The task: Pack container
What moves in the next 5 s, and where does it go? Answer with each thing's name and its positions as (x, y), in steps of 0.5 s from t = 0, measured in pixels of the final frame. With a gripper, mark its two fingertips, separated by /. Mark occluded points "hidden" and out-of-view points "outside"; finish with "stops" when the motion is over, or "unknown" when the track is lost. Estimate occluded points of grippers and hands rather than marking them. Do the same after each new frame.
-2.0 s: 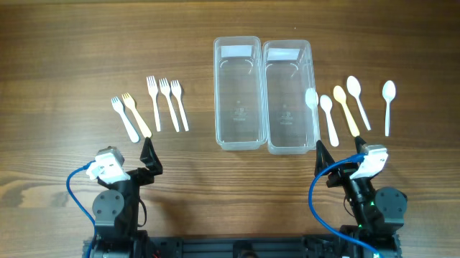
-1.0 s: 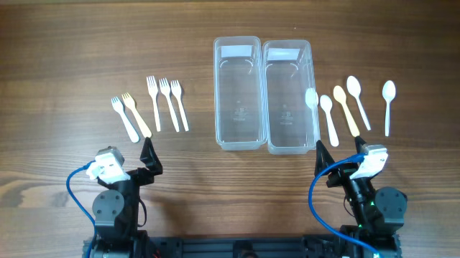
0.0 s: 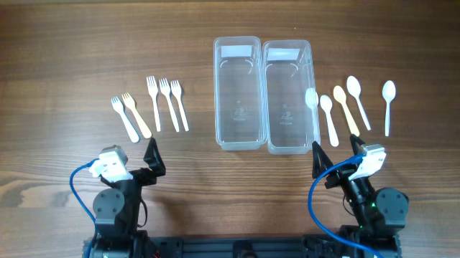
white plastic spoon: (389, 106) (389, 106) (389, 106) (389, 106) (388, 106) (368, 87) (326, 67) (291, 92) (277, 102) stops
white plastic spoon: (358, 101) (358, 101) (358, 101) (358, 101) (358, 101) (358, 101) (358, 101) (358, 101) (358, 101) (359, 102) (346, 97)
robot's left gripper: (116, 146)/(151, 139) (114, 102)/(151, 92) (103, 84)/(139, 71) stops
robot's right gripper: (316, 144)/(350, 136) (320, 83)/(355, 81) (382, 76)/(413, 94) (378, 100)/(403, 110) (384, 105)/(390, 108) (396, 94)/(397, 95) (301, 76)/(302, 76) (309, 62)/(338, 59) (362, 95)/(388, 97) (358, 102)/(367, 102) (366, 98)/(367, 98)

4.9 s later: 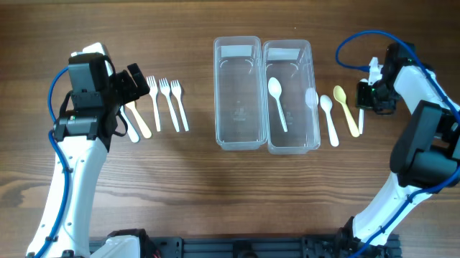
white plastic spoon: (362, 104) (283, 68) (274, 98) (272, 104) stops
yellow plastic spoon: (346, 110) (346, 110) (346, 110) (345, 111) (345, 112) (290, 87) (280, 100) (281, 105) stops
wide-handled white plastic spoon: (329, 119) (329, 119) (329, 119) (329, 119) (329, 119) (329, 119) (329, 119) (329, 119) (333, 118) (338, 100) (340, 96)
robot's right gripper: (361, 106)/(363, 106) (283, 71)/(284, 71) (346, 45)/(373, 47) (343, 103)/(358, 104) (343, 111)/(346, 111) (296, 69)/(299, 69) (315, 64)/(342, 65) (326, 108)/(345, 111) (332, 113)/(336, 114) (332, 80)/(336, 80) (340, 88)/(353, 92)

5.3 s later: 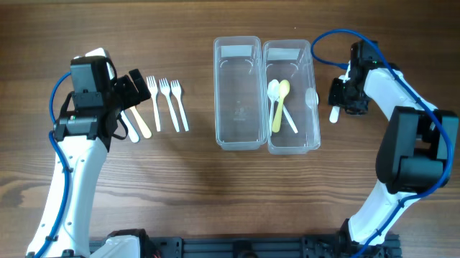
yellow plastic spoon: (281, 105) (281, 105) (285, 110) (288, 115) (284, 116) stops
wide-handled white plastic spoon: (340, 96) (349, 82) (324, 84) (299, 101) stops
white plastic spoon: (313, 113) (313, 113) (313, 113) (313, 113) (321, 113) (336, 113) (326, 114) (299, 117) (277, 118) stops
robot's left gripper: (104, 93)/(140, 80) (104, 93)/(140, 80) (104, 92)/(140, 79) (104, 92)/(140, 78) (104, 92)/(140, 78) (104, 92)/(140, 78) (104, 92)/(140, 78) (119, 88)/(153, 77) (120, 102)/(150, 88) (115, 143)/(136, 129) (113, 130)/(128, 123)
robot's right gripper: (333, 102)/(345, 105) (345, 88)/(348, 89) (291, 93)/(298, 94) (329, 98)/(346, 104) (311, 115)/(329, 118) (339, 116)/(345, 117) (337, 59)/(338, 59) (286, 68)/(308, 70) (377, 58)/(407, 78) stops

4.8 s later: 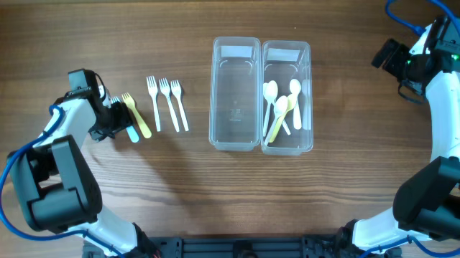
pale blue plastic fork: (125, 119) (119, 123) (119, 121) (121, 120) (128, 116) (135, 112) (156, 128) (169, 139) (169, 142) (168, 147) (211, 95)
robot's left gripper: (111, 132)/(131, 122) (118, 128)/(123, 126) (113, 106)/(125, 102) (110, 112)/(122, 109) (116, 118)/(119, 117) (116, 107)/(117, 107) (206, 74)/(206, 74) (159, 117)/(167, 118) (165, 140)/(177, 143) (171, 140)/(172, 140) (201, 76)/(202, 77)

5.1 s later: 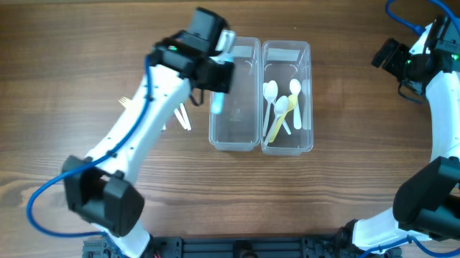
pale blue plastic fork: (221, 82) (237, 105) stops
yellow plastic fork: (141, 114) (141, 114) (141, 114) (141, 114) (141, 114) (141, 114) (141, 115) (151, 108) (192, 92) (224, 112) (230, 116)
robot's left gripper: (222, 79)/(224, 79) (228, 79)/(250, 83) (123, 87)/(142, 72) (126, 119)/(141, 100) (122, 112)/(138, 100) (124, 114)/(136, 103) (128, 113)/(135, 106) (128, 102)/(133, 96) (206, 81)/(211, 80) (224, 93)/(243, 97) (139, 91)/(161, 81)

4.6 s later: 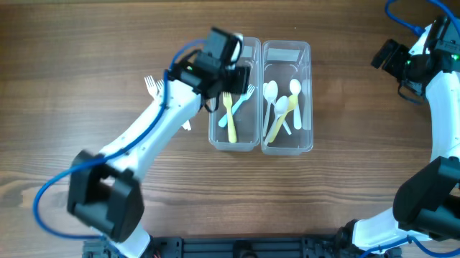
white plastic fork: (156, 101) (155, 102) (153, 102) (151, 94) (217, 81) (241, 84) (250, 91) stops
white plastic fork: (171, 103) (171, 103) (171, 103) (171, 103) (171, 103) (171, 103) (171, 103) (175, 103) (179, 102) stops
robot's left gripper: (227, 77)/(248, 81) (137, 99)/(156, 89) (148, 103)/(157, 98) (150, 107)/(152, 106) (225, 62)/(229, 62) (214, 66)/(233, 67) (167, 85)/(181, 80) (174, 102)/(185, 97) (181, 101)/(191, 98) (183, 105)/(192, 102) (184, 101)/(194, 99)

